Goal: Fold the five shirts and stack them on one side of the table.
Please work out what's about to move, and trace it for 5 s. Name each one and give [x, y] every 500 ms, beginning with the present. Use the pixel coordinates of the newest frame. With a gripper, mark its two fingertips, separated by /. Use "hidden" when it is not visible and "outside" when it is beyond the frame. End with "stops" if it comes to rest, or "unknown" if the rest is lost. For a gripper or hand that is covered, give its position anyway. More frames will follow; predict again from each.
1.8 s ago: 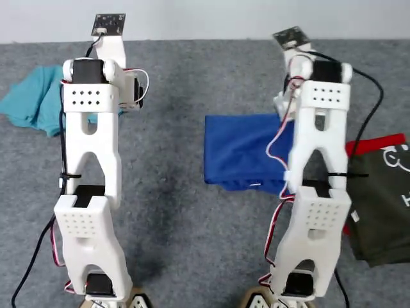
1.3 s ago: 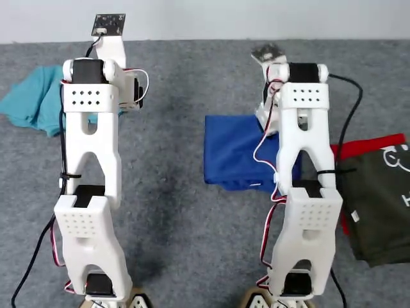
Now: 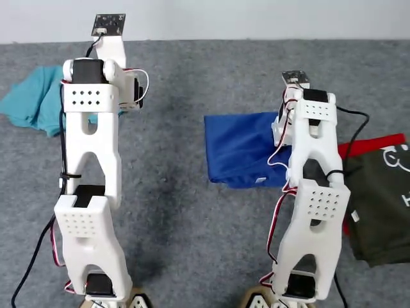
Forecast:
folded blue shirt: [253, 150] [256, 141] [304, 152] [352, 163] [388, 171] [378, 169] [391, 184] [397, 190] [401, 196] [397, 200] [392, 203]
folded dark green shirt: [386, 202] [386, 202] [386, 203] [386, 204] [386, 205] [385, 205] [385, 205] [385, 206] [385, 208] [383, 210] [382, 212]
left gripper: [108, 106]/[115, 106] [108, 106]/[115, 106] [108, 106]/[115, 106] [108, 106]/[115, 106] [108, 106]/[115, 106] [108, 107]/[116, 107] [109, 112]/[117, 112] stops
right gripper: [288, 146]/[293, 145] [295, 133]/[300, 133] [336, 151]/[340, 152] [377, 169]/[379, 171] [409, 179]/[409, 182] [409, 167]/[409, 170] [408, 182]/[409, 185] [409, 193]/[409, 196] [407, 201]/[408, 205] [392, 198]/[397, 203] [376, 195]/[387, 201]

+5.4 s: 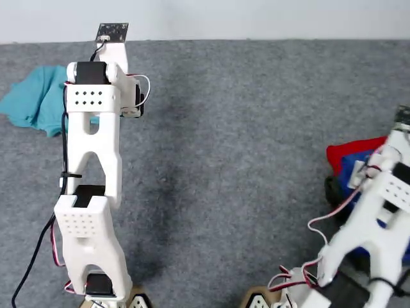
right gripper: [364, 193]/[378, 199] [374, 203]/[386, 211] [372, 209]/[384, 217] [365, 214]/[377, 223] [370, 221]/[382, 230] [381, 227]/[391, 237] [390, 237]/[399, 247] [397, 245]/[405, 256] [391, 233]/[400, 243] [382, 216]/[393, 225] [373, 199]/[386, 207]

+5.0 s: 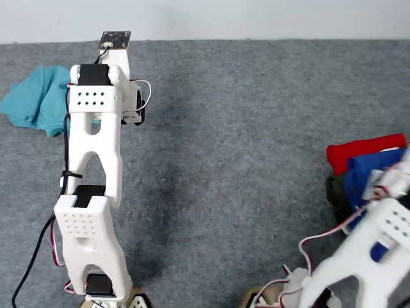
teal shirt: [68, 100] [68, 100] [68, 100] [68, 100] [95, 112] [160, 142] [217, 166] [191, 168] stops
left gripper: [111, 121]/[119, 121] [38, 127]/[50, 123] [36, 122]/[54, 114] [49, 120]/[58, 116] [96, 112]/[100, 112] [183, 116]/[187, 118] [208, 122]/[213, 125] [110, 150]/[113, 152] [101, 145]/[107, 147] [123, 173]/[153, 176] [167, 232]/[182, 240]
right gripper: [373, 199]/[386, 207] [316, 209]/[330, 205] [298, 210]/[312, 203] [296, 210]/[310, 203] [300, 211]/[314, 205] [311, 213]/[325, 209] [310, 216]/[325, 212] stops

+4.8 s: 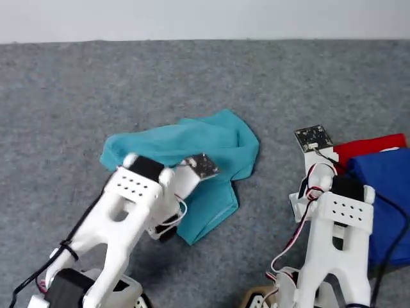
teal shirt: [188, 168] [188, 168] [188, 168] [188, 168] [188, 168] [188, 163] [208, 151] [231, 140] [232, 143] stops
left gripper: [159, 231]/[174, 239] [179, 234]/[193, 243] [112, 192]/[131, 195] [68, 192]/[87, 190] [62, 195]/[81, 192] stops
right gripper: [308, 218]/[323, 214] [308, 218]/[323, 214] [260, 216]/[274, 207] [196, 232]/[205, 215] [182, 226]/[187, 217] [207, 194]/[210, 189] [280, 140]/[284, 138] [305, 121]/[311, 120] [236, 140]/[247, 133] [179, 164]/[191, 154] [174, 166]/[181, 160]

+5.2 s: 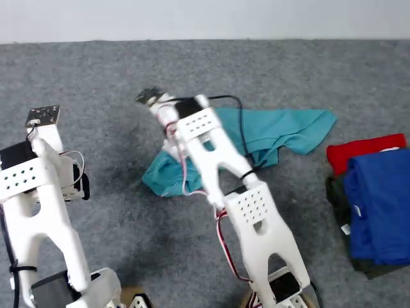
teal shirt: [233, 144] [245, 153] [256, 161] [263, 167] stops
left gripper: [62, 196]/[81, 193] [62, 196]/[81, 193] [63, 197]/[81, 194] [63, 198]/[81, 194] [63, 198]/[81, 194] [63, 198]/[81, 194] [63, 198]/[81, 194] [86, 188]/[104, 187] [114, 175]/[133, 179] [175, 173]/[193, 181] [214, 176]/[228, 184]
right gripper: [183, 160]/[187, 157] [230, 178]/[234, 177] [276, 196]/[281, 197] [295, 207]/[310, 209] [256, 237]/[272, 227] [248, 229]/[263, 219] [255, 223]/[263, 218] [276, 218]/[281, 215] [298, 214]/[304, 210] [307, 216]/[313, 213] [307, 218]/[313, 215]

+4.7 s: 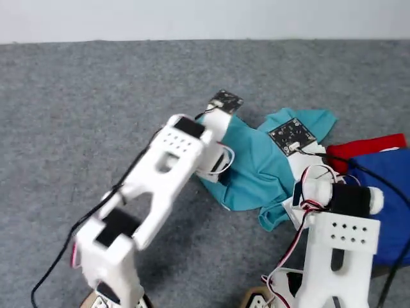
teal shirt: [261, 166] [261, 166] [261, 164] [261, 160] [241, 150] [236, 121] [242, 154] [255, 173] [276, 148] [280, 142] [271, 159]
left gripper: [206, 175]/[224, 184] [219, 176]/[230, 184] [216, 167]/[223, 171] [195, 144]/[200, 146] [132, 128]/[136, 130] [91, 95]/[97, 96] [60, 93]/[67, 95] [66, 80]/[74, 80] [74, 36]/[83, 35] [82, 38]/[89, 38] [98, 78]/[105, 79]
right gripper: [307, 218]/[313, 215] [307, 218]/[313, 215] [307, 218]/[313, 215] [307, 205]/[313, 202] [311, 138]/[317, 136] [349, 64]/[357, 63] [393, 83]/[396, 84] [389, 42]/[395, 42] [357, 1]/[366, 1] [332, 57]/[342, 53] [308, 152]/[322, 140]

